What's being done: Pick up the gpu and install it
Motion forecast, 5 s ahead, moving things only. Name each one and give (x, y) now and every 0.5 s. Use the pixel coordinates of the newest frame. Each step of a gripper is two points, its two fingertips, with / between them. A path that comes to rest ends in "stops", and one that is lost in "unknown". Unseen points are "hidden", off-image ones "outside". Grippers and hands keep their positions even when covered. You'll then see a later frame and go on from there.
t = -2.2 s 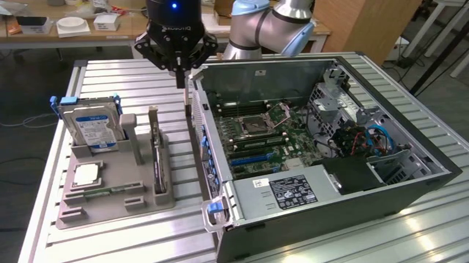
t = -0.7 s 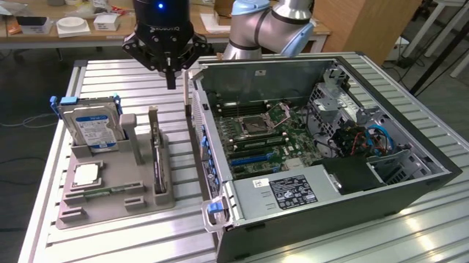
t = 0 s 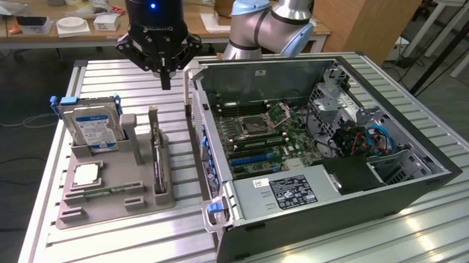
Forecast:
gripper: (166, 88)/(165, 88) (162, 88)/(161, 88) (158, 88)/(158, 88) (154, 88)/(154, 88) stops

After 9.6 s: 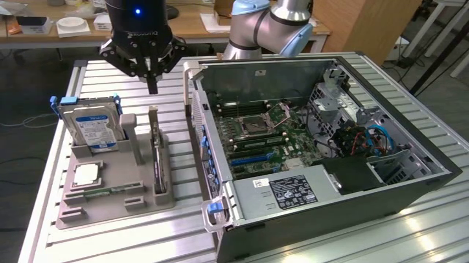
gripper: (152, 92)/(152, 92) (153, 94)/(152, 94) (153, 96)/(152, 96) (153, 97)/(153, 97) (153, 98)/(153, 98) (153, 98)/(153, 99) (159, 98)/(147, 99) (163, 97)/(142, 99) stops

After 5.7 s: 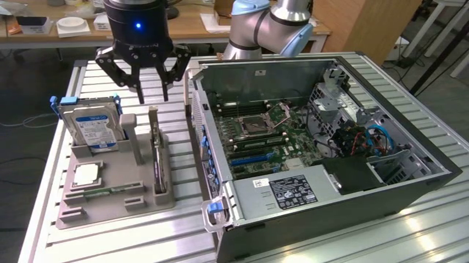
gripper: (164, 99)/(142, 101) (164, 99)/(142, 102) (164, 101)/(143, 103) (164, 102)/(143, 104) (164, 103)/(143, 105) (164, 104)/(143, 106) (164, 105)/(143, 107) (164, 106)/(143, 108) stops

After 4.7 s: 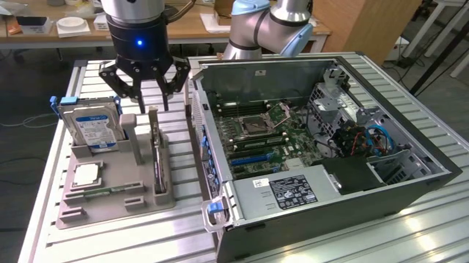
gripper: (164, 108)/(143, 110) (164, 109)/(143, 112) (164, 111)/(144, 113) (165, 112)/(144, 114) (165, 113)/(144, 116) (165, 115)/(144, 117) (165, 116)/(144, 118) (165, 117)/(144, 120) (165, 119)/(144, 121) stops

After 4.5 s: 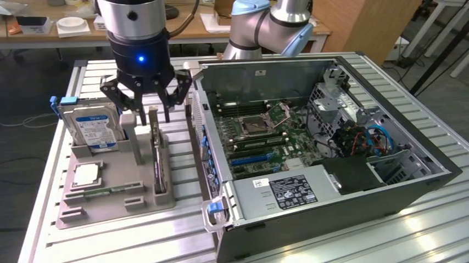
gripper: (165, 120)/(144, 122) (165, 121)/(145, 124) (166, 122)/(145, 125) (166, 124)/(145, 126) (166, 125)/(145, 127) (166, 126)/(145, 129) (166, 128)/(146, 130) (166, 129)/(146, 132) (166, 131)/(146, 134) stops

